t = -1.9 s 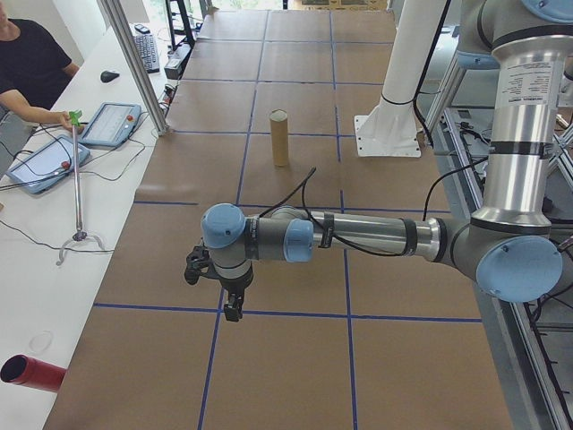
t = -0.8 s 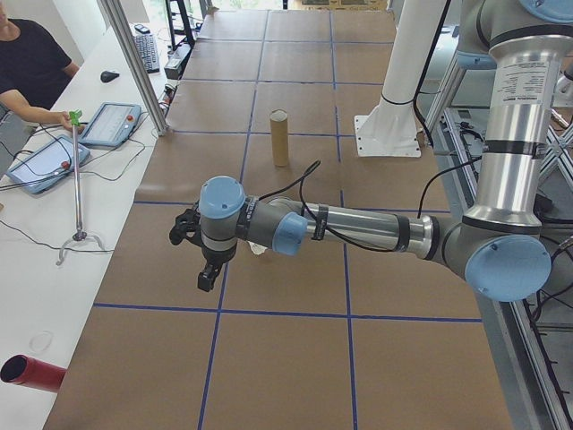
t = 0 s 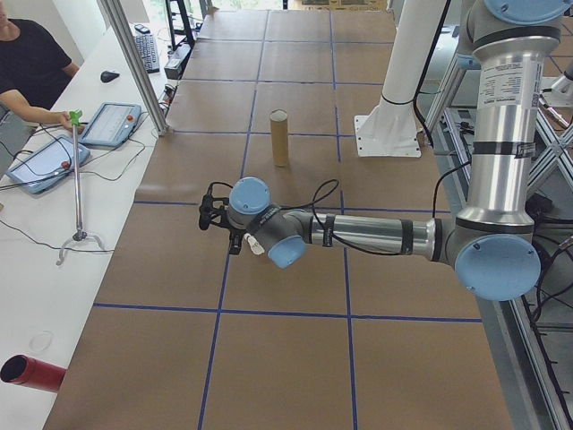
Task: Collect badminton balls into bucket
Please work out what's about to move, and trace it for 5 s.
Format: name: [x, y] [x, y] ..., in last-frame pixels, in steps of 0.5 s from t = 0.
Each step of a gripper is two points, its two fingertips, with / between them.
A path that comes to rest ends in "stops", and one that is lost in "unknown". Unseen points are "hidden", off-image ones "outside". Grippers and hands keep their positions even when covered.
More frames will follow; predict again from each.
white shuttlecock: [254, 245] [254, 245] [254, 245] [254, 245] [254, 245] [254, 245] [254, 245] [258, 229] [261, 203] [262, 156] [265, 121]
robot gripper: [234, 254]/[236, 249] [250, 255]/[247, 246] [261, 256]/[254, 243] [263, 255]/[255, 242] [263, 253]/[255, 242] [262, 251]/[255, 242] [261, 248]/[255, 243] [263, 232]/[257, 226] [265, 205]/[259, 200] [265, 157]/[261, 153] [267, 121]/[264, 118]

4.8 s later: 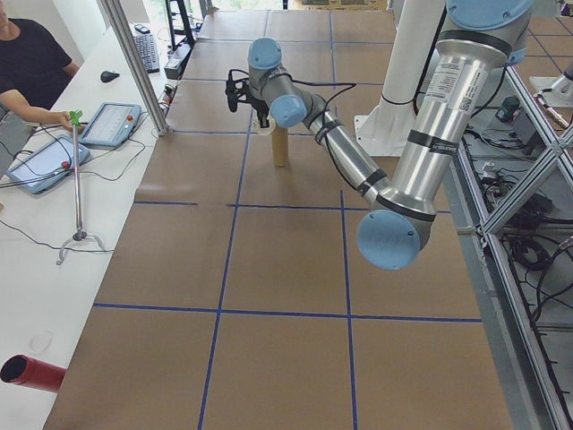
white shuttlecock: [263, 126] [269, 111] [275, 96] [278, 92] [279, 97] [279, 103] [279, 107] [279, 110] stops
robot gripper: [265, 126]/[261, 124] [270, 111]/[268, 109] [275, 97]/[275, 94] [278, 92]/[279, 89] [278, 97]/[279, 94] [278, 102]/[280, 98] [269, 107]/[274, 101] [257, 112]/[266, 103] [245, 118]/[258, 107] [229, 186]/[241, 180] [212, 254]/[223, 253]

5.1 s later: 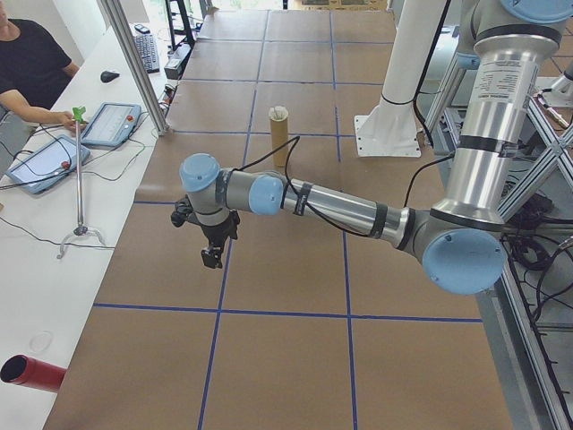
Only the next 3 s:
robot gripper: [209, 267]/[219, 266] [219, 290]/[228, 288] [229, 313]/[237, 309] stops

